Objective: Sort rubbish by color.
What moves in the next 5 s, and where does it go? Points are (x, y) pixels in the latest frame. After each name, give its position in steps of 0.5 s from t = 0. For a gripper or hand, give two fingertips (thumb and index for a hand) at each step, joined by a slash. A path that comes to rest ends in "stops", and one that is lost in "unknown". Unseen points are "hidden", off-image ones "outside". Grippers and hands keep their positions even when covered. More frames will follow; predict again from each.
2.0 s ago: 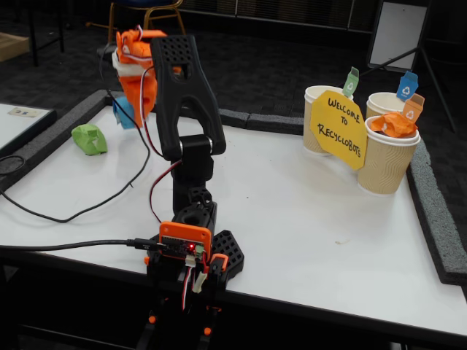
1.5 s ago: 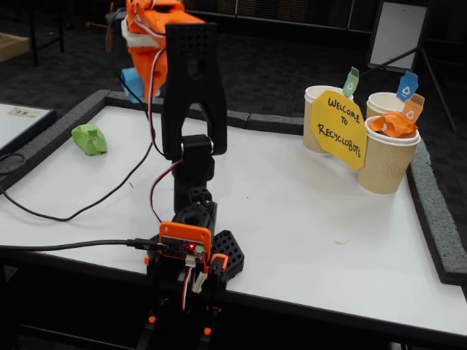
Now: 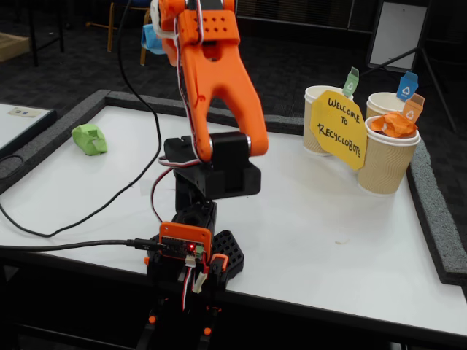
crumpled blue paper: (156, 39) (158, 41) (176, 36) (229, 42) (279, 45) (295, 43) (302, 38) (321, 32) (355, 38) (381, 48) (395, 58)
orange robot gripper: (170, 58)/(161, 35) (171, 60)/(163, 36) (183, 54)/(179, 30) (230, 57)/(232, 34) (281, 60)/(286, 37) (300, 58)/(305, 36) (307, 53)/(312, 32) (325, 49)/(331, 27) (355, 54)/(364, 33) (378, 62)/(388, 42) (392, 70)/(401, 52)

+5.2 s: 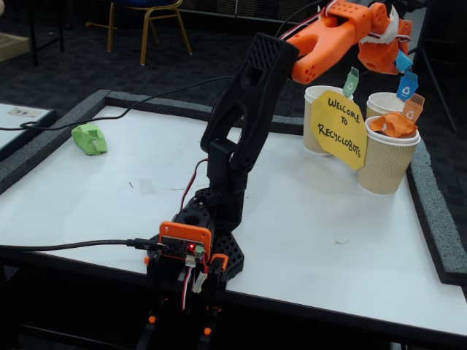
crumpled blue paper: (401, 62) (401, 77) (401, 79) (399, 81) (397, 81) (394, 84) (392, 82) (393, 77) (389, 92) (387, 94) (384, 93)
orange robot gripper: (397, 74)/(406, 55) (396, 90)/(406, 71) (396, 90)/(406, 72) (392, 94)/(412, 58) (391, 95)/(411, 55) (388, 98)/(403, 74) (387, 95)/(402, 71) (388, 91)/(400, 70) (384, 108)/(397, 86) (385, 107)/(398, 87) (386, 101)/(400, 82)
human hand: outside (18, 23)/(9, 1) (24, 32)/(15, 3) (16, 33)/(6, 5) (12, 33)/(1, 6) (5, 36)/(0, 7) outside outside outside outside outside

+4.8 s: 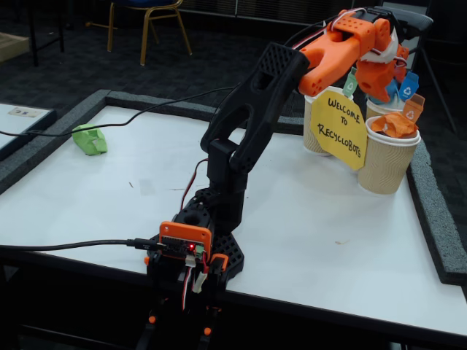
orange robot gripper: (387, 102)/(401, 81) (386, 100)/(399, 82) (371, 70)/(378, 58) (347, 64)/(351, 53) (319, 68)/(323, 56) (309, 71)/(312, 59) (309, 74)/(312, 62) (268, 69)/(269, 52) (215, 76)/(213, 57) (169, 83)/(165, 61) (155, 89)/(150, 65)

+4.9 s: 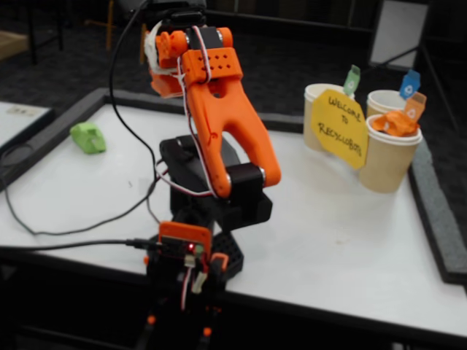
crumpled green paper: (90, 139) (90, 139) (90, 139) (90, 139) (90, 139) (90, 139) (89, 138) (89, 137) (88, 136) (84, 136) (81, 135)
orange robot gripper: (158, 87)/(153, 64) (146, 93)/(142, 70) (133, 95)/(130, 74) (120, 94)/(117, 75) (104, 105)/(99, 87) (86, 117)/(79, 101) (94, 129)/(84, 111) (102, 142)/(90, 120) (107, 149)/(93, 126) (103, 150)/(90, 126) (98, 148)/(86, 125)

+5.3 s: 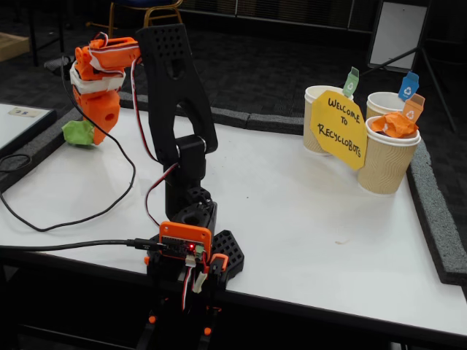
crumpled green paper: (80, 133) (84, 100) (96, 68) (128, 39) (150, 32) (187, 29) (256, 40) (284, 40) (291, 50) (299, 60) (300, 68)
orange robot gripper: (96, 144)/(85, 122) (102, 115)/(90, 91) (115, 84)/(104, 60) (144, 63)/(135, 35) (167, 58)/(158, 31) (197, 57)/(195, 28) (258, 64)/(263, 36) (285, 65)/(292, 41) (293, 74)/(300, 52) (300, 83)/(308, 61) (301, 90)/(309, 69)

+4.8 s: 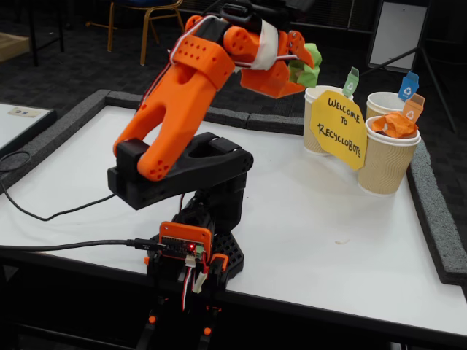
crumpled green paper: (304, 66) (295, 71) (282, 49) (287, 53) (293, 57) (295, 67) (294, 70) (290, 54) (290, 55) (288, 56) (286, 57)
orange robot gripper: (305, 88)/(313, 67) (295, 93)/(303, 71) (283, 72)/(290, 49) (289, 76)/(296, 53) (295, 80)/(302, 58) (296, 89)/(303, 67) (295, 93)/(303, 71) (292, 78)/(299, 56) (292, 79)/(299, 57) stops

